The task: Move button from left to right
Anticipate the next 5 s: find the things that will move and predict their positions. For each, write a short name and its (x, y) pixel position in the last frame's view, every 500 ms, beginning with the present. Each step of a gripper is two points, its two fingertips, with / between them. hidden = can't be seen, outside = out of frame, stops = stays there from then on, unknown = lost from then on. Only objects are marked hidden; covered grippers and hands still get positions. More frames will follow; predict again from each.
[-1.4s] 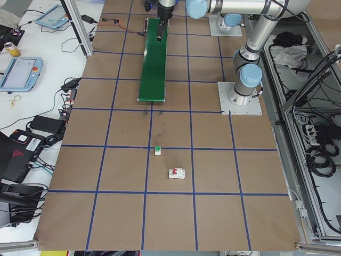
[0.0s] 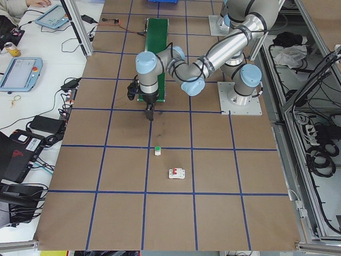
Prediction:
green push button with white body: (158, 151) hidden hidden hidden hidden hidden hidden (154, 144) (149, 118) (143, 93) (143, 85)
robot's left gripper: (151, 120)/(154, 106) (152, 142)/(153, 128) (156, 149)/(156, 135) (160, 156)/(161, 141) (161, 158)/(162, 144) (161, 159)/(161, 145) (161, 154)/(161, 154) (158, 153)/(158, 153) (151, 123)/(151, 123) (145, 89)/(145, 89) (147, 87)/(147, 87)

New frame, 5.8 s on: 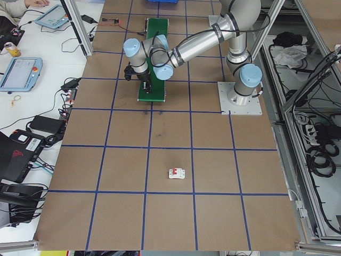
green push button with white body: (147, 88) (148, 88) (149, 83) (150, 77) (151, 70) (152, 65) (152, 59) (153, 54) (153, 51) hidden hidden
robot's left gripper: (151, 92)/(151, 90) (150, 95)/(152, 84) (150, 88)/(152, 77) (152, 65)/(154, 55) (152, 63)/(154, 53) stops
robot's right gripper: outside outside outside (161, 1)/outside (157, 8)/(156, 1) (154, 14)/(154, 8) (154, 17)/(154, 11) (154, 19)/(155, 13) (154, 20)/(156, 15) (152, 22)/(154, 18) (150, 24)/(153, 20)

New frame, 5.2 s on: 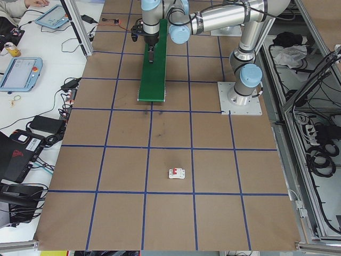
robot's left gripper: (151, 64)/(152, 52) (151, 64)/(152, 53) (151, 65)/(152, 54) (151, 65)/(152, 56) (150, 59)/(151, 49) (149, 54)/(150, 43) stops
robot's right gripper: (150, 25)/(153, 21) (150, 28)/(153, 24) (155, 32)/(156, 31) (157, 26)/(157, 26) (152, 6)/(152, 6) outside outside outside outside outside outside

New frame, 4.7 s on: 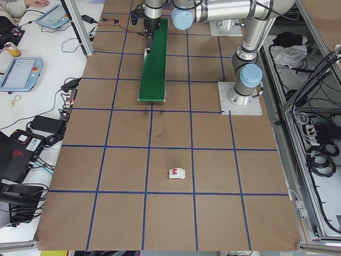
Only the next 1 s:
robot's left gripper: (148, 53)/(150, 43) (149, 51)/(150, 41) (152, 46)/(154, 35)

